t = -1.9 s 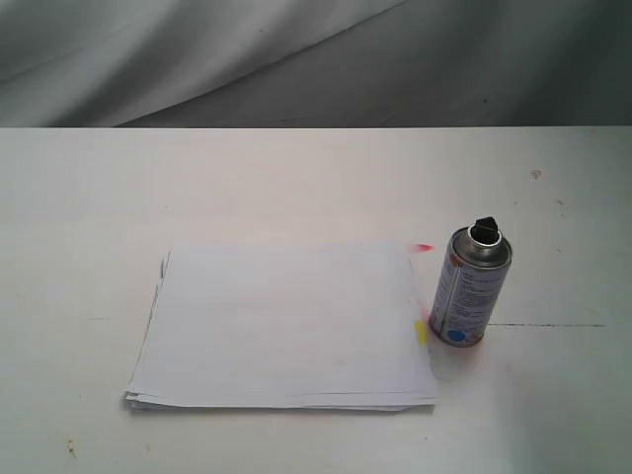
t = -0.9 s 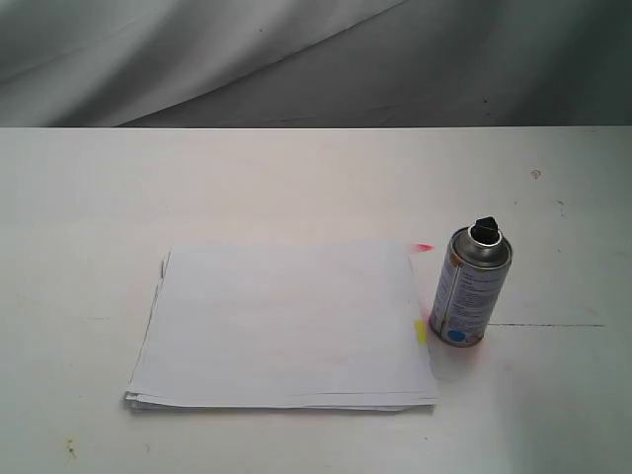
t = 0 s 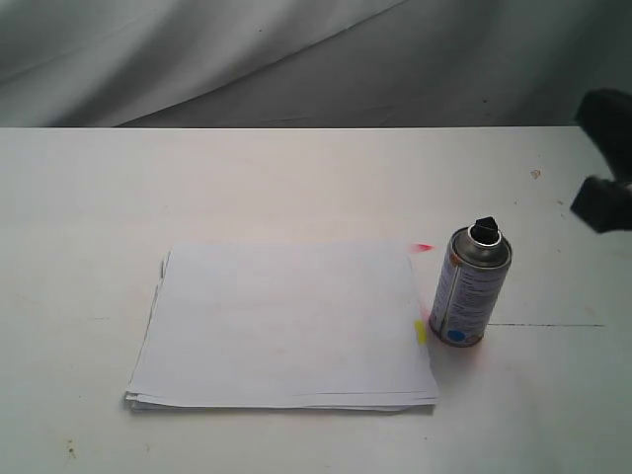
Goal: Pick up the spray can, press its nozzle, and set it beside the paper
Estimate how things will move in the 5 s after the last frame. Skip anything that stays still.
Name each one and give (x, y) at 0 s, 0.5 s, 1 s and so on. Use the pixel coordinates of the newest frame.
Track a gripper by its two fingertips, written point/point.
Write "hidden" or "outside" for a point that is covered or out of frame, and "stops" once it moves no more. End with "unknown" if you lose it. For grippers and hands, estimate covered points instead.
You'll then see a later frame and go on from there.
spray can: (470, 285) (470, 285) (470, 285) (470, 285) (470, 285) (470, 285) (470, 285) (470, 285) (470, 285) (472, 285) (479, 264)
right gripper: (579, 117)/(588, 98) (551, 206)/(559, 193) (522, 296)/(530, 287) (499, 328)/(512, 320) (481, 330)/(530, 311) (466, 324)/(536, 299) (456, 306)/(526, 284) (446, 288)/(516, 269) (433, 272)/(506, 257) (429, 266)/(500, 253) (432, 249)/(506, 237)

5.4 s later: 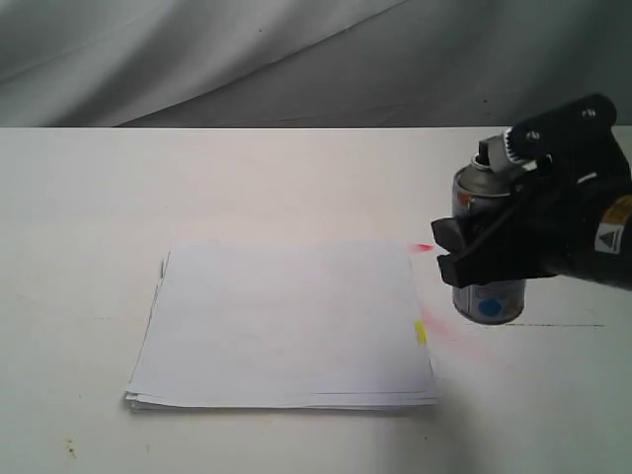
spray can: (488, 237) (472, 175) (425, 170) (403, 193) (390, 220) (377, 247) stops
right gripper: (434, 226)/(515, 214) (409, 180)/(489, 141) (397, 194)/(421, 118) (387, 222)/(392, 143) (377, 250)/(377, 176) (367, 277)/(361, 209) stops
left gripper: outside outside outside outside outside outside outside outside outside (162, 166)/(162, 155) (174, 212)/(174, 201)

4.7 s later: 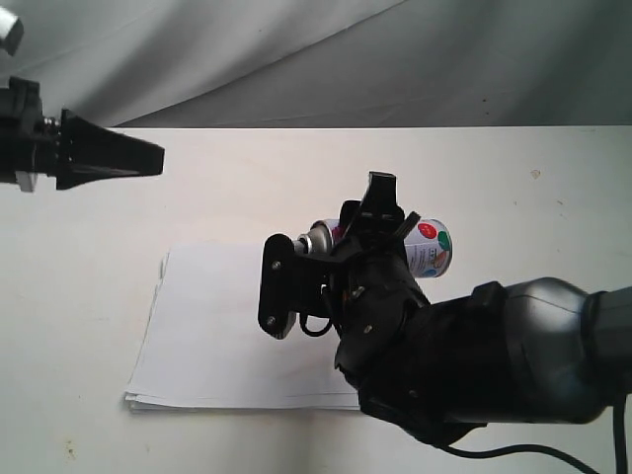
spray can: (377, 247) (377, 247) (377, 247) (377, 247) (377, 247) (377, 247) (377, 247) (377, 247) (377, 247) (389, 251) (392, 257)
left gripper: (162, 166)/(162, 155) (183, 242)/(183, 231) (239, 262)/(239, 252) (258, 256)/(258, 247) (276, 251)/(276, 241) (292, 237)/(292, 228) (271, 242)/(271, 232) (278, 257)/(278, 247) (283, 256)/(283, 246) (299, 253)/(299, 245) (305, 256)/(305, 247)

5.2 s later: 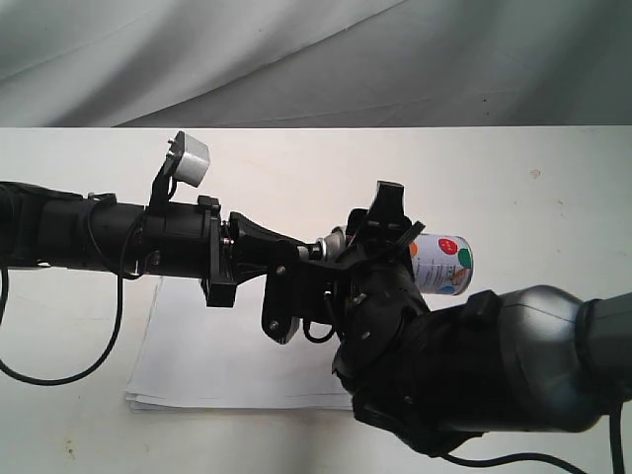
spray can: (393, 260) (381, 261) (369, 261) (374, 236) (413, 188) (455, 205) (504, 184) (469, 204) (452, 206) (452, 207) (459, 219)
right gripper: (371, 287)/(368, 217) (364, 289)/(358, 220) (356, 291)/(347, 223) (355, 262)/(360, 189) (372, 180)/(426, 150) (406, 178)/(482, 179) (459, 159)/(532, 161) (428, 190)/(491, 183) (416, 193)/(475, 187) (417, 192)/(475, 188) (422, 200)/(481, 199)
left gripper: (307, 257)/(307, 248) (281, 250)/(282, 241) (255, 244)/(256, 234) (249, 231)/(249, 221) (249, 211)/(249, 199) (225, 209)/(226, 195) (192, 311)/(193, 293) (177, 394)/(178, 372) (175, 407)/(176, 385) stops

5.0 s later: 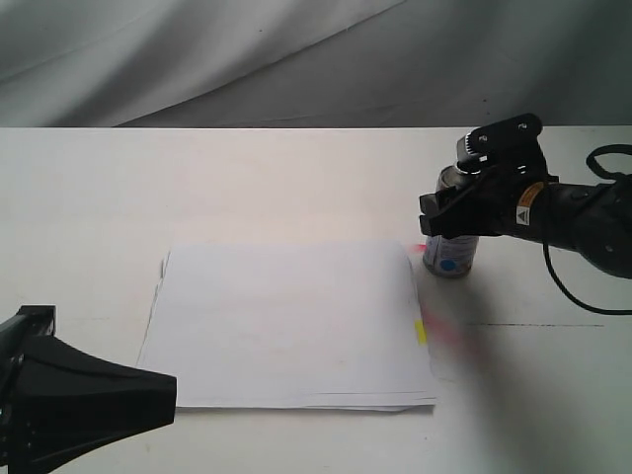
right gripper: (422, 200)/(481, 199) (417, 199)/(485, 196) (435, 136)/(512, 130) outside outside outside outside outside outside outside outside
left gripper: (175, 408)/(176, 385) (175, 408)/(176, 385) (175, 408)/(176, 385) (175, 376)/(174, 354) (175, 352)/(173, 329) (175, 351)/(173, 329) (175, 353)/(173, 330) (167, 346)/(165, 324) outside outside outside

